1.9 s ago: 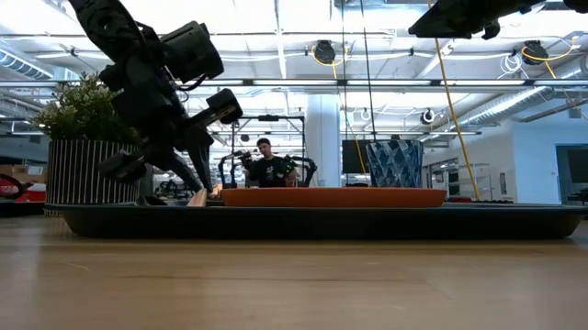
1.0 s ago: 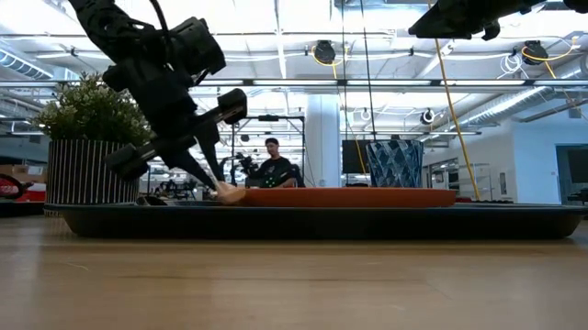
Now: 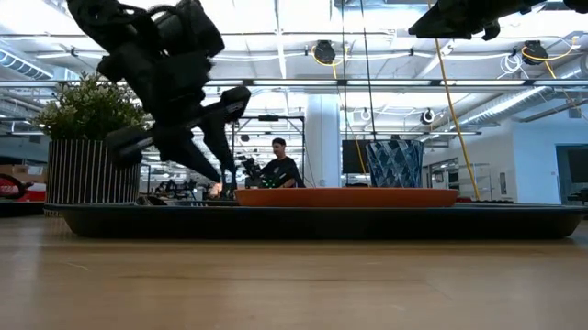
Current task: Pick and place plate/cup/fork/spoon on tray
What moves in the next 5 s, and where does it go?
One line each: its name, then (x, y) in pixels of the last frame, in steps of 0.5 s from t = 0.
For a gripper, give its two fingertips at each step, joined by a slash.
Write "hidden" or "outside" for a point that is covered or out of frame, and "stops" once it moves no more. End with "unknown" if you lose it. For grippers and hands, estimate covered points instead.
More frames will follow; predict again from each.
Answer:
robot's left gripper: (235, 171)/(221, 179) (221, 96)/(215, 95) (193, 119)/(202, 110) (207, 146)/(221, 136) (141, 172)/(160, 166) (240, 124)/(253, 111) (224, 162)/(235, 155) (159, 193)/(172, 191) (153, 212)/(167, 209) (166, 215)/(179, 212) (161, 216)/(175, 214)
robot's right gripper: (410, 31)/(417, 34) (409, 6)/(416, 9) (400, 0)/(406, 3) (395, 21)/(401, 21) (398, 21)/(404, 22) (398, 21)/(404, 22) (399, 25)/(405, 25) stops

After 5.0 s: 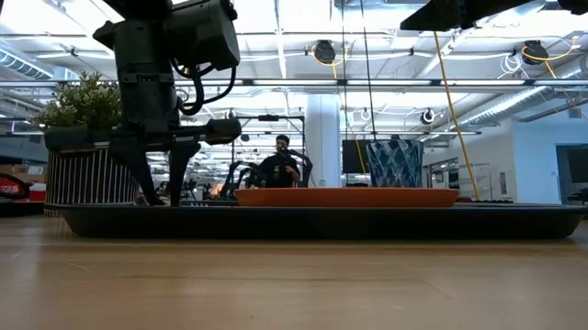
metal spoon: (152, 202) (152, 202) (159, 202) (161, 202) (164, 202) (170, 203) (172, 202) (174, 202) (175, 202) (177, 201) (184, 201)
robot's left gripper: (161, 216)/(175, 214) (160, 228)/(173, 225) (167, 219)/(180, 216) (164, 219)/(177, 217) (177, 216)/(179, 215) (175, 216)/(175, 216) (175, 216)/(176, 216) (163, 216)/(165, 216) (166, 216)/(168, 216) (169, 216)/(171, 216) (166, 217)/(175, 217)

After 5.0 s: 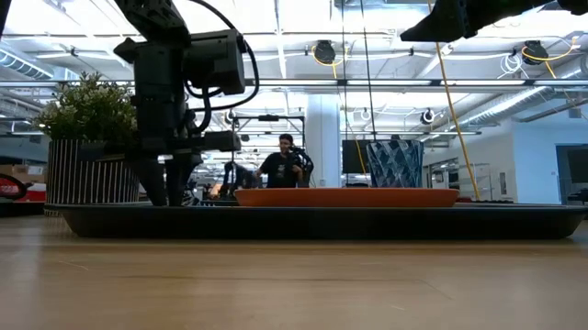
robot's left gripper: (166, 217)/(175, 217) (162, 218)/(175, 217) (173, 212)/(186, 210) (195, 171)/(208, 170) (196, 189)/(209, 187) (189, 202)/(202, 200) (185, 206)/(198, 204) (179, 206)/(192, 205) (190, 208)/(203, 206) (188, 220)/(201, 219) (185, 218)/(198, 216)

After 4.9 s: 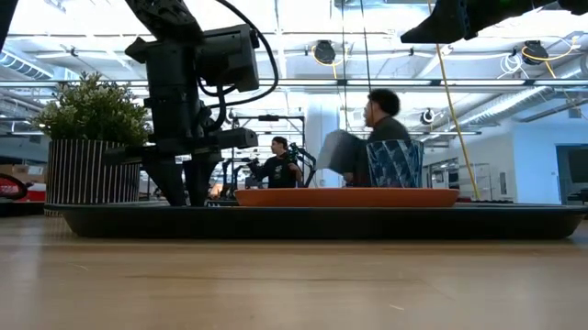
metal fork: (212, 204) (212, 204) (212, 204) (215, 204) (217, 204) (218, 204) (220, 204) stops
robot's left gripper: (185, 218)/(198, 216) (184, 217)/(197, 216) (182, 217)/(195, 216) (208, 213)/(221, 211) (217, 212)/(230, 208) (207, 214)/(220, 211) (216, 212)/(229, 208) (202, 216)/(216, 213) (225, 201)/(238, 197) (225, 175)/(237, 173) (227, 208)/(240, 206)

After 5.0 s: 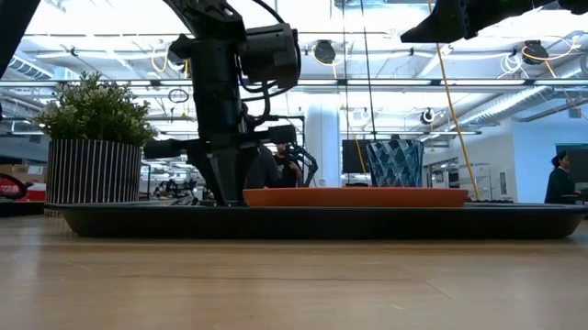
metal fork: (225, 204) (222, 204) (221, 204) (219, 204) (217, 204) (215, 204) (215, 204) (214, 204) stops
robot's left gripper: (227, 208)/(240, 206) (219, 216)/(233, 214) (214, 220)/(228, 219) (208, 221)/(222, 220) (208, 209)/(222, 208) (205, 210)/(220, 209) (206, 212)/(220, 211) (205, 212)/(220, 210) (214, 211)/(215, 211) (204, 212)/(206, 212) (203, 212)/(206, 212)

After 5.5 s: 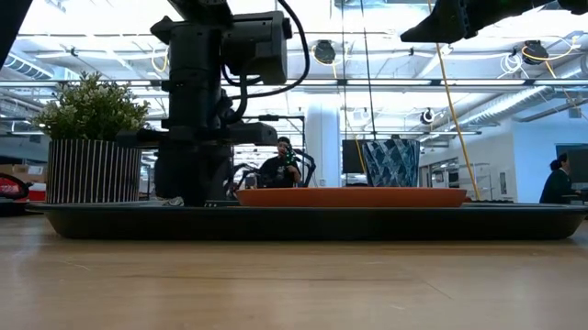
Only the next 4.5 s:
robot's left gripper: (195, 213)/(197, 213) (196, 212)/(198, 212) (196, 213)/(198, 213) (213, 202)/(215, 202) (209, 188)/(211, 188) (241, 81)/(243, 80) outside outside outside outside
robot's right gripper: (402, 37)/(407, 36) (402, 39)/(407, 37) (402, 39)/(407, 37) (402, 39)/(407, 37) (403, 40)/(407, 39) (416, 34)/(420, 31) (431, 28)/(431, 27) (404, 60)/(405, 58) (396, 50)/(399, 50) (401, 62)/(404, 64)

